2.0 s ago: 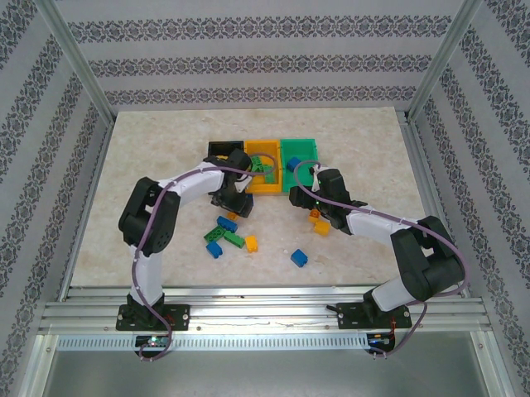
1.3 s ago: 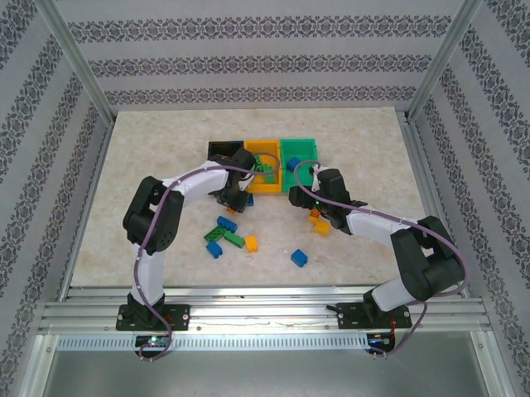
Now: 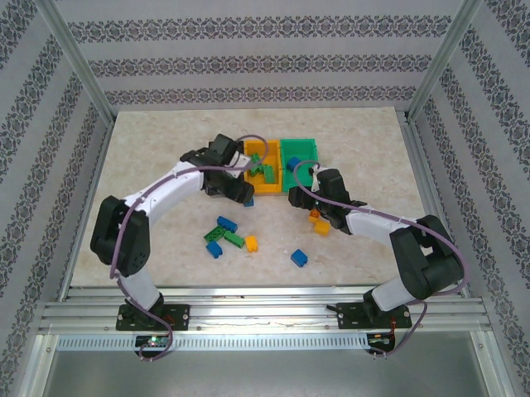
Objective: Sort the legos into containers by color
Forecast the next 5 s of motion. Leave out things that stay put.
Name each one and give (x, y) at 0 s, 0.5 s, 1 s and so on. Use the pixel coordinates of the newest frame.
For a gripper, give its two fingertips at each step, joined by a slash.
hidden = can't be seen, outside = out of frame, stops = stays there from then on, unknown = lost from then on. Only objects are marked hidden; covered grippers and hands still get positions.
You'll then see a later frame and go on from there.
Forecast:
yellow lego brick: (251, 243) (250, 246) hidden hidden hidden hidden (232, 156) stops
robot's left gripper: (231, 189)/(248, 196) (248, 233)/(261, 246) (249, 239)/(257, 248) (248, 217)/(256, 224) (220, 178)/(231, 178) (211, 153)/(227, 153) (208, 166)/(226, 166) (210, 179)/(227, 180) (213, 183)/(230, 186) (202, 186)/(220, 188) (182, 196)/(198, 191)
robot's right gripper: (292, 192)/(308, 192) (292, 192)/(308, 193) (292, 192)/(308, 193) (292, 192)/(308, 193) (292, 192)/(308, 193) (292, 192)/(308, 192) (293, 191)/(309, 191) (305, 200)/(322, 202) (306, 208)/(324, 210) (303, 211)/(312, 211) (247, 178)/(256, 175)

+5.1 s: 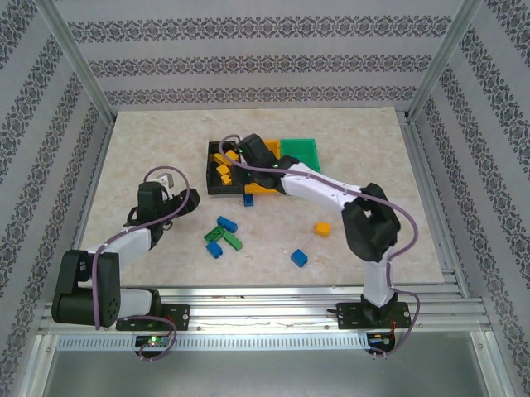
yellow lego brick: (322, 228) (322, 228) (322, 228) (322, 228) (322, 228) hidden hidden hidden hidden hidden (233, 171)
robot's left gripper: (181, 199)/(195, 193) (182, 194)/(197, 188) (186, 193)/(199, 188) (187, 193)/(201, 188) (189, 194)/(202, 189) (190, 194)/(203, 189) (190, 194)/(203, 189) (190, 194)/(203, 189) (190, 194)/(203, 189) (190, 194)/(203, 189) (194, 198)/(207, 193)
robot's right gripper: (237, 171)/(246, 169) (224, 169)/(240, 163) (254, 190)/(271, 185) (303, 214)/(321, 213) (313, 228)/(331, 229) (303, 224)/(314, 224) (262, 193)/(272, 191) (224, 164)/(235, 161) (225, 171)/(240, 167) (262, 206)/(278, 202) (286, 244)/(303, 238)

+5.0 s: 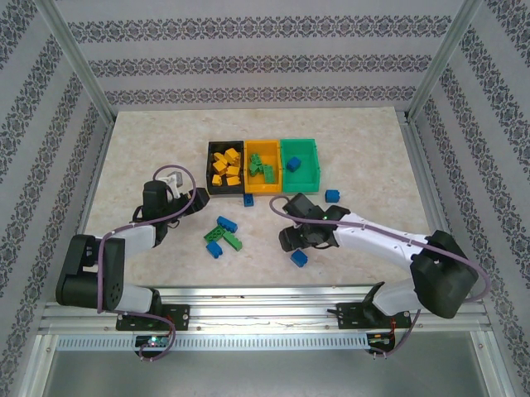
square blue lego brick: (299, 258) hidden hidden (304, 205) (308, 211) (313, 218) hidden hidden (295, 177) (297, 177) (300, 176)
robot's right gripper: (286, 242)/(303, 237) (298, 261)/(310, 258) (292, 230)/(300, 229) (287, 171)/(303, 172) (297, 187)/(314, 188) (308, 224)/(326, 222) (304, 218)/(312, 217) (295, 190)/(302, 189) (287, 162)/(303, 162) (313, 183)/(331, 184) (329, 200)/(347, 203)

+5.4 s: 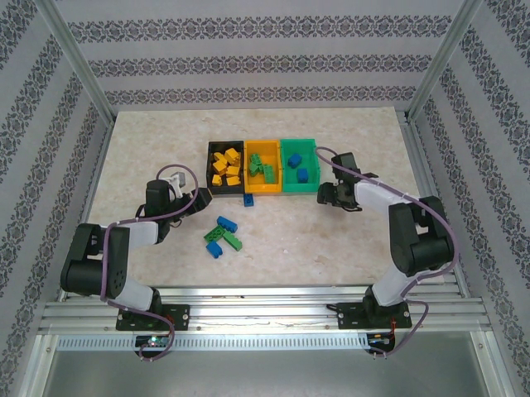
square blue lego brick: hidden (330, 194) hidden hidden hidden (291, 156) stops
robot's right gripper: (323, 197)/(341, 200) (324, 192)/(335, 194) (321, 192)/(330, 194) (298, 150)/(312, 150) (287, 164)/(303, 163) (255, 196)/(270, 191) (244, 210)/(259, 204) (242, 204)/(255, 200) (253, 209)/(260, 207) (264, 220)/(272, 218) (288, 184)/(296, 185)

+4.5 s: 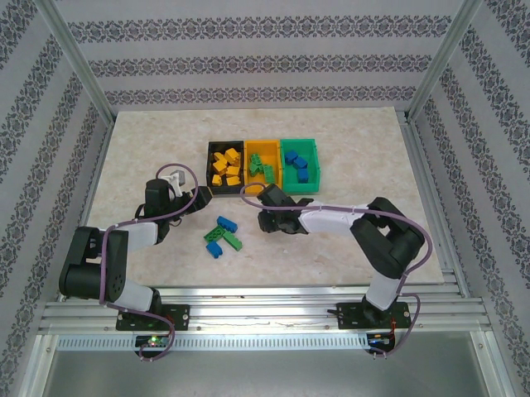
long blue lego brick: (227, 224) (227, 224) (227, 224) (227, 224) (227, 224) (227, 224) hidden hidden (279, 185) (303, 163) (301, 155)
robot's right gripper: (264, 220)/(272, 218) (289, 184)/(297, 184) (286, 158)/(301, 161) (265, 186)/(280, 184) (235, 232)/(248, 223) (224, 226)/(236, 217) (230, 224)/(237, 220) (247, 216)/(253, 214) (275, 189)/(281, 189) (303, 164)/(308, 166) (300, 148)/(310, 151)

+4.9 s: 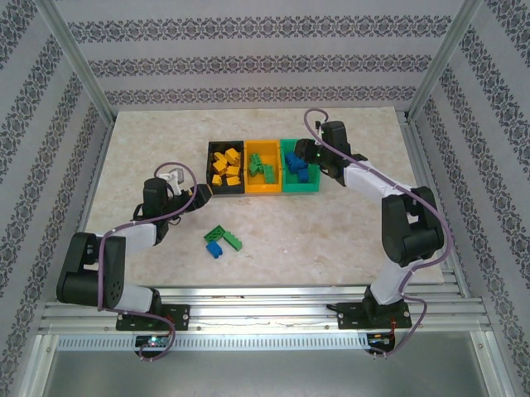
blue lego brick: (214, 249) (214, 249) (214, 249) (214, 249) hidden hidden hidden (254, 189) hidden hidden (289, 176)
robot's right gripper: (299, 147)/(309, 149) (295, 165)/(305, 168) (264, 200)/(276, 197) (218, 244)/(228, 235) (211, 253)/(222, 242) (210, 253)/(221, 241) (212, 252)/(219, 246) (239, 200)/(246, 197) (295, 166)/(303, 166) (285, 167)/(299, 169) (294, 168)/(309, 169)

